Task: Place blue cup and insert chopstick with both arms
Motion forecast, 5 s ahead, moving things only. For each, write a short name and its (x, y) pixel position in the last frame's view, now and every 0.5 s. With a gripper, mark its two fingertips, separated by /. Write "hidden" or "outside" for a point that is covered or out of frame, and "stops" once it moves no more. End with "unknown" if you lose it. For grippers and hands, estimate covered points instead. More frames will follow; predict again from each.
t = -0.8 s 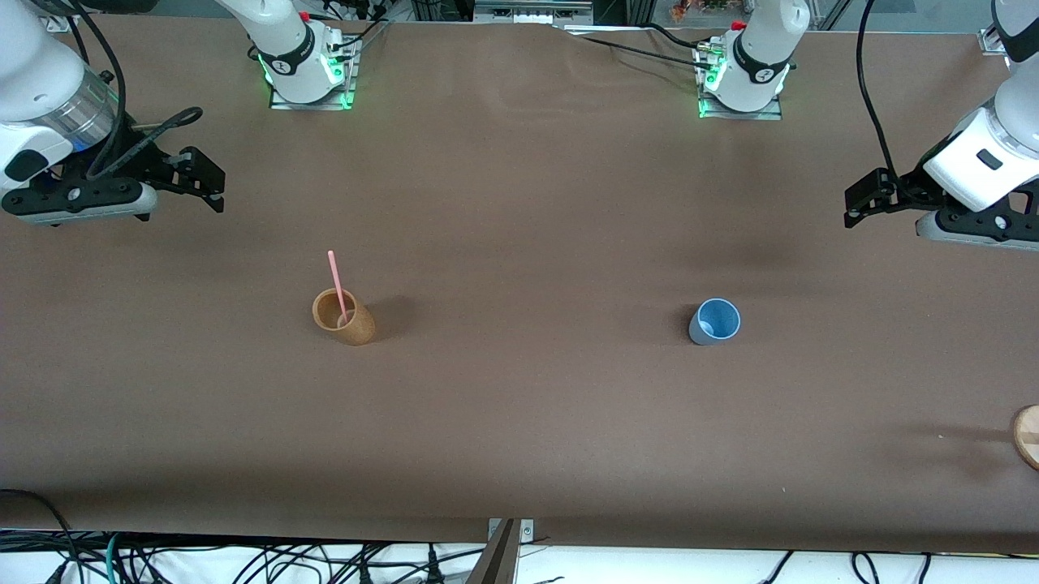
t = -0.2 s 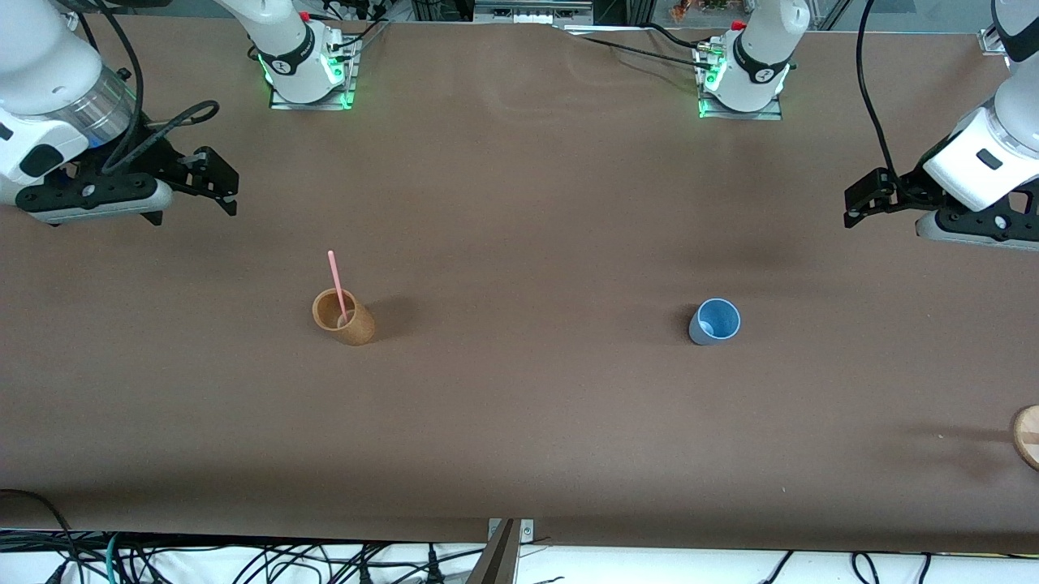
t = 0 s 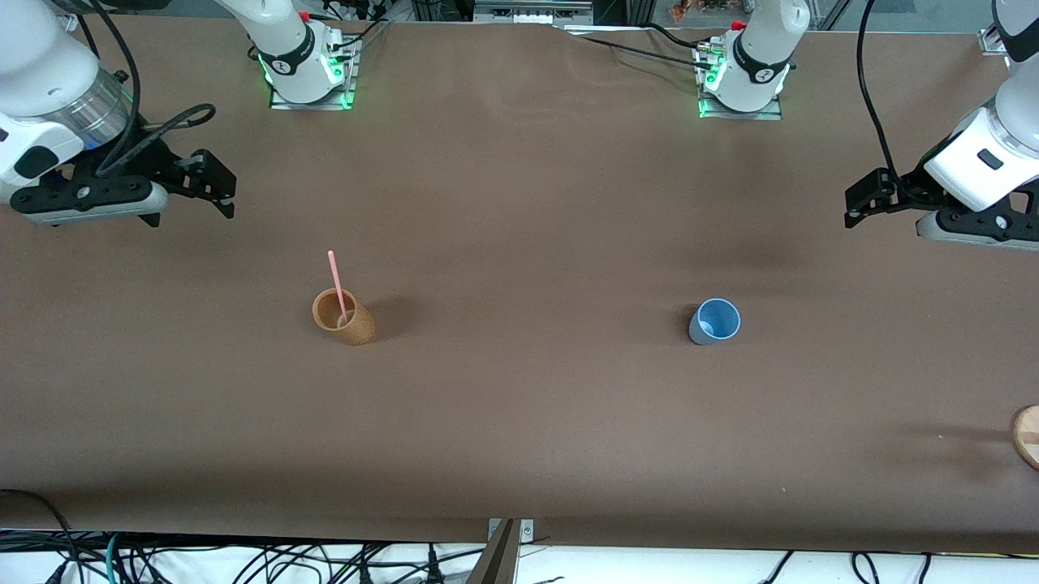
blue cup: (714, 321) (714, 321) (714, 321) (714, 321) (714, 321) (714, 321) (714, 321) (714, 321) (713, 321) (711, 321) (661, 308)
robot's left gripper: (848, 222)/(914, 229) (848, 222)/(914, 229) (850, 222)/(915, 230) (854, 224)/(919, 230) (854, 224)/(919, 231) (853, 225)/(918, 231) (835, 244)/(895, 250) (755, 311)/(805, 320) (718, 320)/(762, 329) (705, 317)/(733, 323) (688, 319)/(691, 320)
robot's right gripper: (159, 221)/(228, 213) (147, 223)/(217, 217) (164, 210)/(231, 203) (183, 216)/(248, 207) (205, 224)/(269, 214) (221, 235)/(281, 224) (215, 228)/(277, 217) (226, 232)/(284, 222) (263, 279)/(312, 272) (311, 282)/(357, 286) (306, 284)/(349, 289)

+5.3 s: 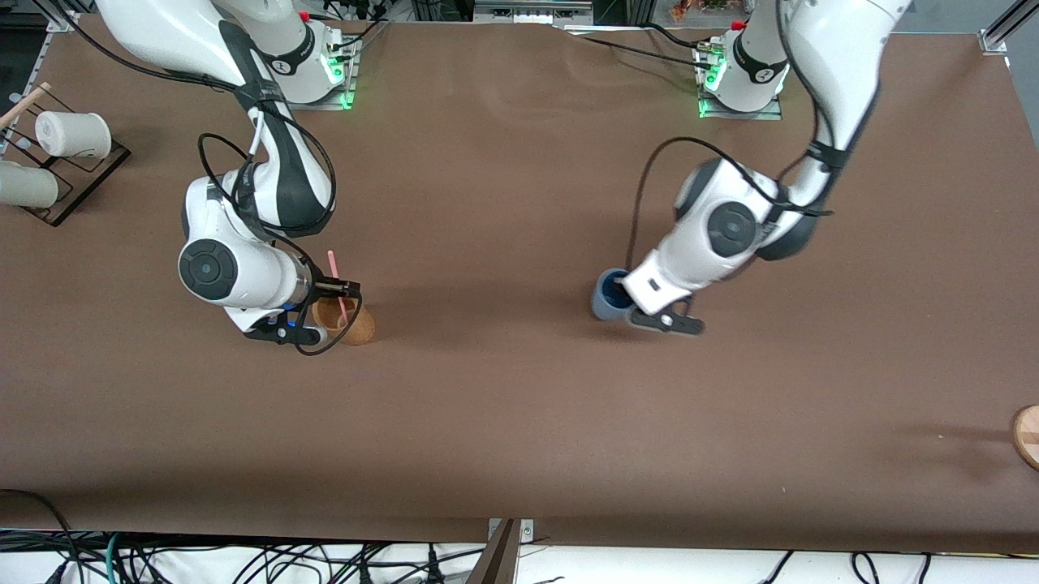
blue cup: (614, 295) (521, 256) stops
pink chopstick: (339, 294) (339, 294) (335, 278) (330, 261) (356, 243) (447, 223) (496, 212) (505, 211) (512, 214) (515, 220) (519, 226)
robot's left gripper: (630, 299)/(632, 300) (530, 253)/(532, 253) (522, 266)/(548, 267) (562, 216)/(613, 216) (687, 233)/(744, 238) (806, 243)/(867, 253) (831, 222)/(894, 229) (832, 199)/(895, 206) (831, 200)/(895, 208) (829, 199)/(892, 208) (823, 197)/(887, 207)
robot's right gripper: (311, 282)/(347, 286) (320, 282)/(341, 285) (328, 283)/(334, 284) (322, 274)/(326, 274) (337, 217)/(342, 218) (448, 196)/(453, 197) (511, 197)/(514, 199) (506, 194)/(509, 196) (506, 202)/(512, 205) (466, 205)/(502, 222) (276, 223)/(334, 224)

